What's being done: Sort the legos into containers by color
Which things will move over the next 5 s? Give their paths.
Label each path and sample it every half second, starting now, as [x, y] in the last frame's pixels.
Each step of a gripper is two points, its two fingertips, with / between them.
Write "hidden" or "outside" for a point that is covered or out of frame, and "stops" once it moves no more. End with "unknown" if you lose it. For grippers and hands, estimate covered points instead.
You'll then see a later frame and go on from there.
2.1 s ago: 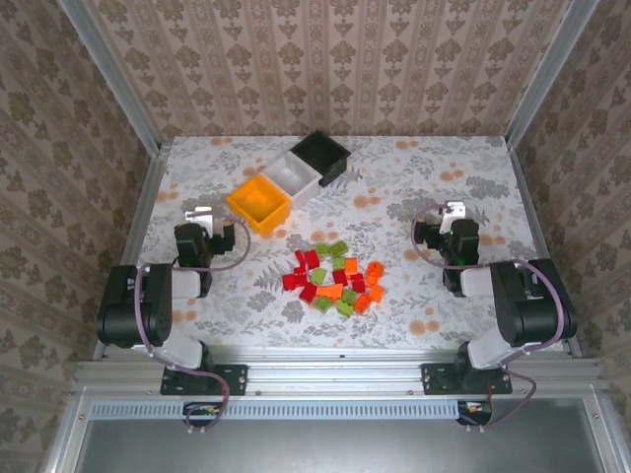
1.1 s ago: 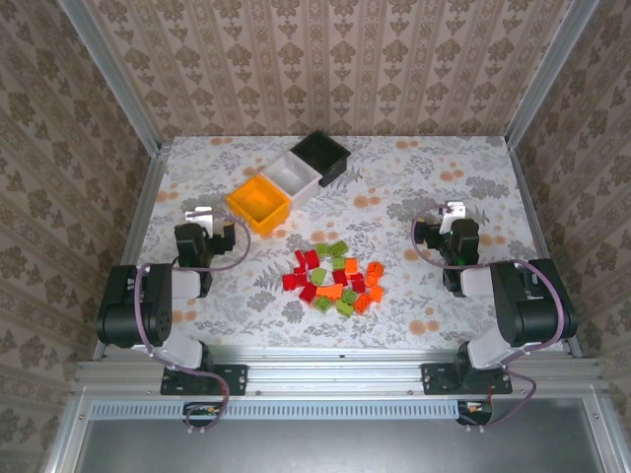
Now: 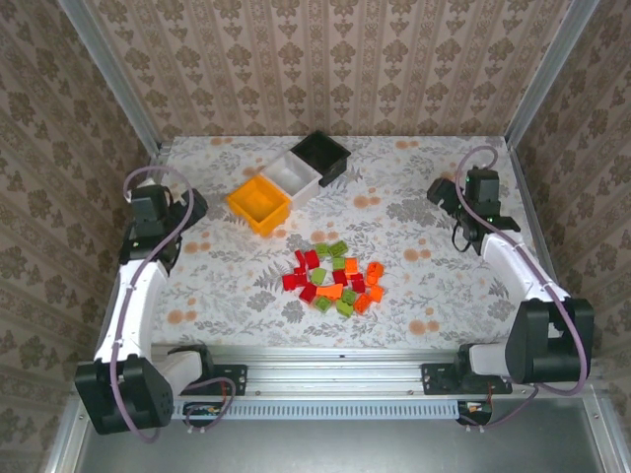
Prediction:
yellow bin: [258, 204] [258, 204] [259, 204] [261, 213] [266, 232] [266, 233] [256, 223] [252, 219] [249, 215] [249, 222] [271, 224]
white bin: [291, 179] [291, 179] [291, 180] [296, 191] [309, 217] [308, 217] [297, 209] [293, 206] [290, 204] [282, 200] [291, 191]
black bin: [321, 158] [321, 158] [321, 158] [328, 170] [348, 202] [348, 202] [337, 197] [333, 195] [333, 194] [316, 180] [312, 162]
robot's left gripper: [164, 219]/[193, 199] [198, 209]/[218, 196] [219, 204]/[233, 197] [229, 209]/[235, 205] [230, 218]/[240, 211] [222, 215]/[238, 203] [212, 218]/[229, 204] [211, 223]/[228, 210] [210, 225]/[227, 211] stops
robot's right gripper: [438, 187]/[465, 203] [429, 195]/[454, 212] [408, 202]/[430, 214] [340, 210]/[362, 215] [298, 218]/[320, 223] [332, 228]/[354, 234] [314, 221]/[329, 228] [301, 213]/[317, 225] [293, 213]/[304, 225] [296, 211]/[300, 217] [304, 197]/[306, 199]

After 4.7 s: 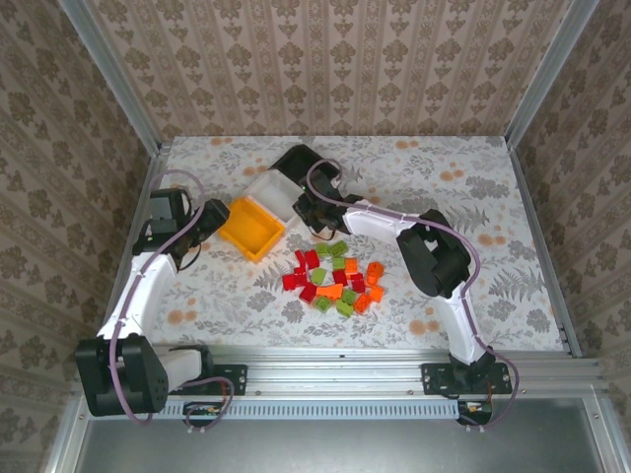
yellow bin: [250, 229] [284, 221] [318, 213] [323, 216] [323, 217] [321, 216] [319, 216] [314, 215] [312, 214] [328, 204] [349, 189]
white bin: [277, 198] [300, 186] [322, 173] [323, 180] [322, 180] [317, 180] [312, 180] [302, 181] [297, 181] [305, 176] [316, 172]
black bin: [306, 171] [317, 155] [328, 139] [323, 150] [321, 151] [313, 151] [305, 152] [290, 153] [283, 154] stops
green rectangular lego brick: [338, 248] [347, 247] [356, 246] stops
robot's left gripper: [207, 225]/[223, 211] [206, 225]/[223, 210] [208, 227]/[224, 212] [210, 229]/[226, 214] [214, 226]/[231, 211] [223, 226]/[240, 212] [222, 225]/[239, 212] [229, 226]/[245, 213] [269, 217]/[272, 216] [289, 235]/[289, 235] [339, 216]/[346, 215]
robot's right gripper: [299, 208]/[302, 211] [310, 186]/[312, 187] [348, 170]/[350, 171] [348, 175]/[354, 177] [351, 180]/[374, 187] [341, 214]/[360, 214] [350, 216]/[354, 215] [334, 201]/[346, 195] [337, 203]/[360, 197] [360, 217]/[384, 214] [378, 204]/[401, 212]

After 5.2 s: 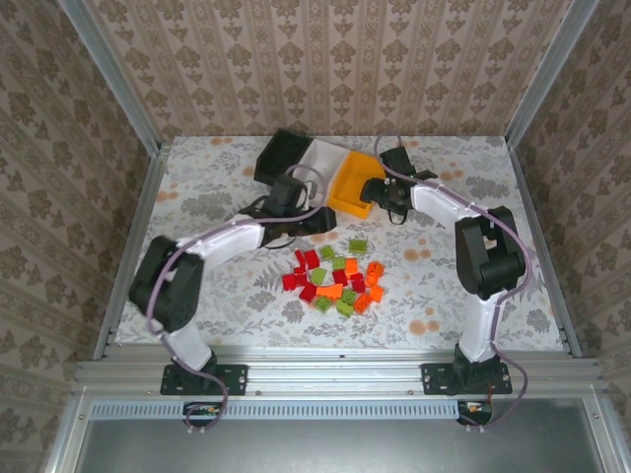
yellow bin: [356, 183] [357, 184] [367, 188] [370, 189] stops
white bin: [319, 170] [321, 173] [326, 185] [327, 187] stops
black bin: [283, 159] [284, 161] [284, 182] [285, 187] stops
green rectangular lego brick: [358, 246] [358, 246] [358, 246] [358, 246] [358, 246] [358, 246] hidden hidden [374, 198] [372, 198] hidden
red lego brick: [289, 282] [289, 282] [289, 282] [289, 282] [289, 282] [289, 282] [289, 282] [289, 282] [289, 282] [287, 282] [276, 284]
red rectangular lego brick: [301, 277] [301, 277] [301, 277] [301, 277] [301, 277] [301, 277] [301, 277] [301, 277] [301, 277] hidden [287, 275]
robot's left gripper: [317, 224]/[334, 221] [276, 234]/[295, 231] [275, 235]/[294, 232] [275, 235]/[294, 233] [266, 249]/[296, 243] [263, 255]/[293, 249] [262, 254]/[292, 247] [277, 267]/[304, 265] [275, 274]/[301, 273] [279, 278]/[298, 277] [264, 280]/[282, 277]
robot's right gripper: [368, 196]/[389, 204] [373, 190]/[379, 192] [383, 191]/[388, 192] [390, 195]/[412, 196] [350, 231]/[377, 232] [350, 243]/[370, 244] [354, 243]/[367, 243] [374, 171]/[387, 173] [366, 179]/[387, 181] [369, 191]/[392, 193] [365, 195]/[387, 197]

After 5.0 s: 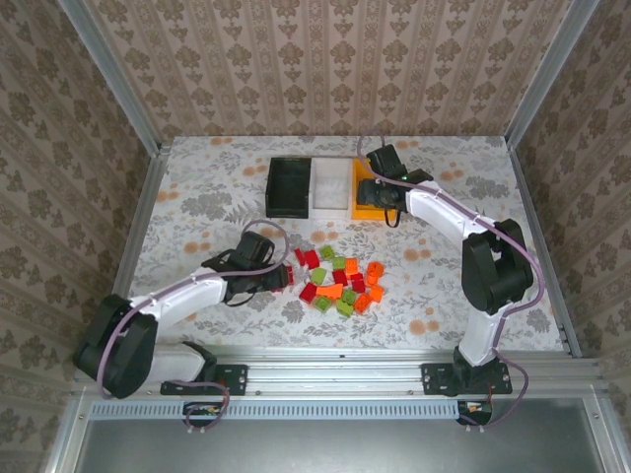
narrow red lego brick: [300, 258] [300, 258] [301, 258] [295, 234] [290, 210] [285, 185] [287, 198] stops
robot's left gripper: [264, 279]/[282, 277] [279, 248]/[298, 245] [292, 253]/[306, 250] [295, 253]/[298, 252] [288, 219]/[292, 219] [283, 176]/[286, 176] [279, 182]/[304, 181] [263, 190]/[295, 186] [256, 233]/[288, 228] stops
robot's right gripper: [365, 195]/[387, 197] [364, 198]/[386, 200] [370, 203]/[392, 205] [374, 208]/[395, 210] [363, 230]/[384, 230] [372, 245]/[393, 247] [368, 268]/[388, 270] [377, 272]/[386, 273] [366, 265]/[380, 266] [359, 254]/[379, 255] [363, 249]/[373, 250]

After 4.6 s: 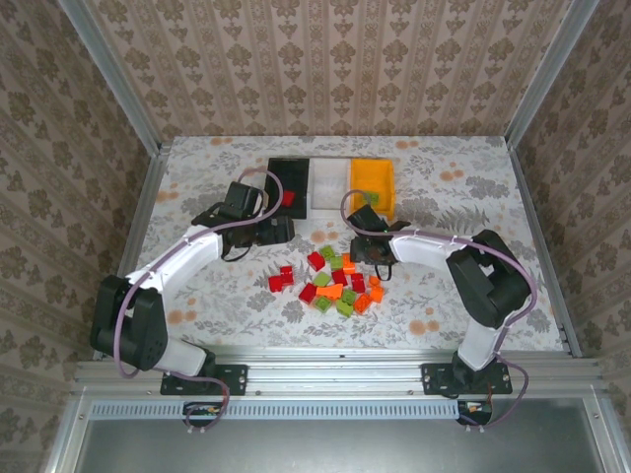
red lego brick: [275, 284] [275, 284] [275, 284] [275, 284] [275, 284] [274, 287] [271, 305] hidden hidden hidden hidden
red rectangular lego brick: [287, 275] [287, 275] [287, 275] [287, 275] [287, 275] [290, 274] [307, 272] stops
orange rounded lego brick: hidden hidden hidden [336, 195] [337, 181] stops
robot's left gripper: [256, 236]/[288, 232] [257, 236]/[288, 231] [259, 257]/[289, 249] [263, 266]/[293, 260] [284, 267]/[311, 259] [267, 282]/[289, 274] [257, 291]/[280, 285] [252, 319]/[276, 307] [256, 317]/[272, 306] [257, 315]/[266, 309] [270, 250]/[279, 245]
robot's right gripper: [359, 253]/[379, 255] [364, 249]/[374, 250] [334, 186]/[344, 186] [328, 189]/[344, 186] [353, 198]/[371, 196] [373, 225]/[391, 224] [372, 223]/[390, 222] [372, 224]/[391, 223] [373, 227]/[392, 226] [374, 230]/[393, 229] [380, 229]/[399, 229]

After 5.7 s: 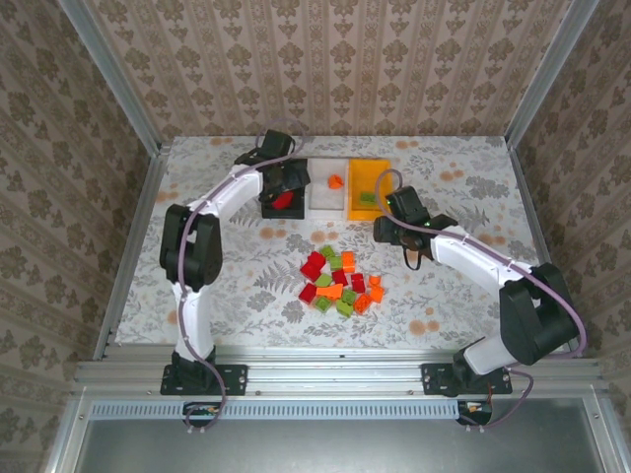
orange square lego brick: [376, 294] [376, 294] [376, 294] [376, 294] hidden hidden hidden hidden [320, 200] stops
robot's left gripper: [274, 190]/[301, 180] [260, 227]/[290, 216] [267, 263]/[297, 254] [270, 269]/[301, 260] [271, 269]/[302, 260] [266, 279]/[296, 268] [274, 281]/[304, 270] [302, 256]/[322, 248] [304, 252]/[327, 257] [308, 257]/[324, 264] [307, 253]/[319, 258]
robot's right gripper: [381, 229]/[400, 230] [347, 253]/[365, 250] [369, 277]/[391, 278] [373, 289]/[389, 292] [386, 248]/[395, 250] [342, 194]/[351, 193] [327, 189]/[346, 186] [347, 208]/[368, 206] [372, 216]/[393, 216] [377, 214]/[399, 215] [384, 221]/[405, 222]

